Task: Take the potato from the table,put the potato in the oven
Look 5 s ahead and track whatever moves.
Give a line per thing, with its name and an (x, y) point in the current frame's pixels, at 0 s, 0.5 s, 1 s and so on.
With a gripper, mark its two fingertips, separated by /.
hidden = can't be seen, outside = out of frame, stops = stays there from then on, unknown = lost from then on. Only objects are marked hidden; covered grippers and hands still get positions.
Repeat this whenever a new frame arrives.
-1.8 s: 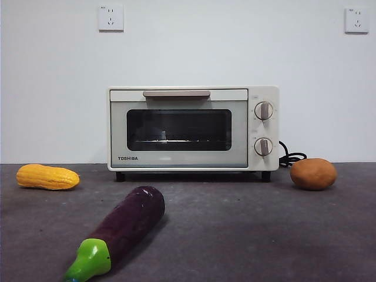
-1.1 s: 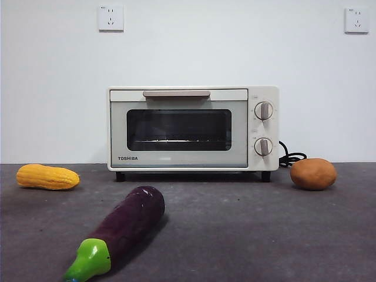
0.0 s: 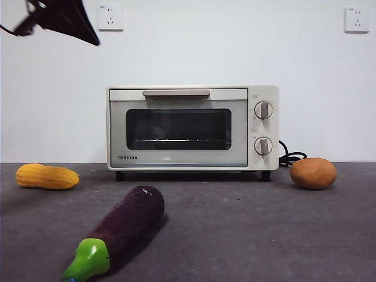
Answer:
oven door: (179, 128) (179, 128) (179, 128) (179, 128) (179, 128) (179, 128) (178, 128) (177, 129) (176, 135) (175, 141) (174, 159)
left gripper: (98, 46)/(100, 43) (124, 60)/(126, 58) (147, 70)/(149, 68) (153, 83)/(156, 81) (157, 90)/(159, 89) (160, 91)/(163, 89) (159, 94)/(162, 93) (159, 100)/(162, 98) (161, 113)/(165, 111) (153, 130)/(157, 129) (153, 151)/(157, 150)

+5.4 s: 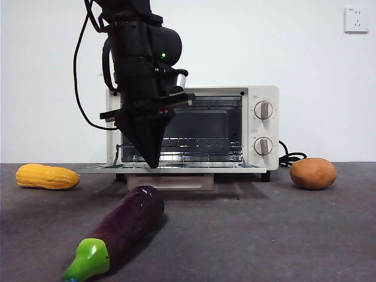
brown potato: (313, 174) (313, 174) (313, 174) (313, 174) (313, 174) (313, 174) (314, 174) (314, 175) (312, 171) (342, 113) hidden
left gripper: (153, 168)/(157, 167) (146, 24)/(151, 23) outside outside outside outside outside outside outside outside outside
right gripper: outside (357, 36)/(375, 64) (313, 125)/(360, 158) (320, 134)/(347, 166) (303, 145)/(325, 175) (311, 148)/(342, 172) (311, 163)/(340, 187) (311, 169)/(334, 192) (309, 166)/(330, 187) (330, 107)/(360, 125) outside

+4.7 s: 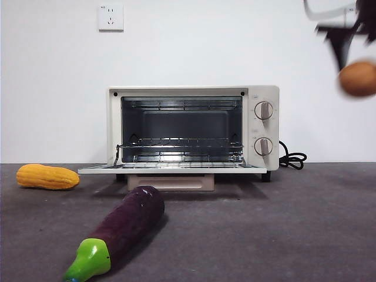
brown potato: (360, 79) hidden hidden hidden (191, 53) (183, 91) (181, 114) (183, 121) (184, 126) (178, 130) (175, 131)
right gripper: (342, 73)/(375, 88) outside outside outside (168, 46)/(207, 55) (163, 87)/(198, 92) (164, 111)/(196, 114) (168, 119)/(198, 122) (167, 122)/(199, 127) (160, 124)/(201, 131) (166, 95)/(210, 98)

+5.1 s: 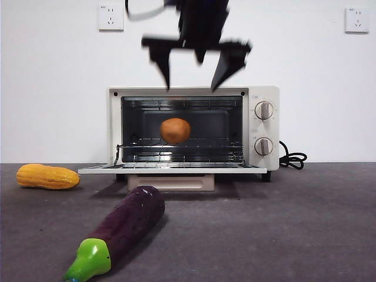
oven door: (173, 172) (173, 172) (173, 172) (173, 172) (173, 172) (173, 172) (173, 171) (175, 160) (176, 141) (178, 130) (178, 128)
brown potato: (175, 131) (175, 131) (175, 131) (175, 131) (175, 131) (175, 131) (175, 131) (176, 128) (177, 124) (177, 124) (177, 128)
left gripper: outside outside (48, 88)/(52, 86) (51, 156)/(56, 154) (66, 185)/(69, 183) (77, 186)/(79, 185) (82, 184)/(84, 182) (88, 173)/(91, 171) (102, 148)/(105, 146) (114, 115)/(116, 114) (120, 80)/(122, 78)

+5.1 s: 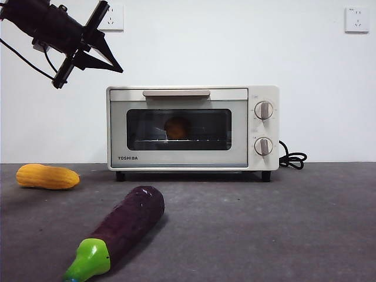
left gripper: (121, 73)/(123, 70) (119, 32)/(121, 29) outside outside outside outside outside outside outside outside outside

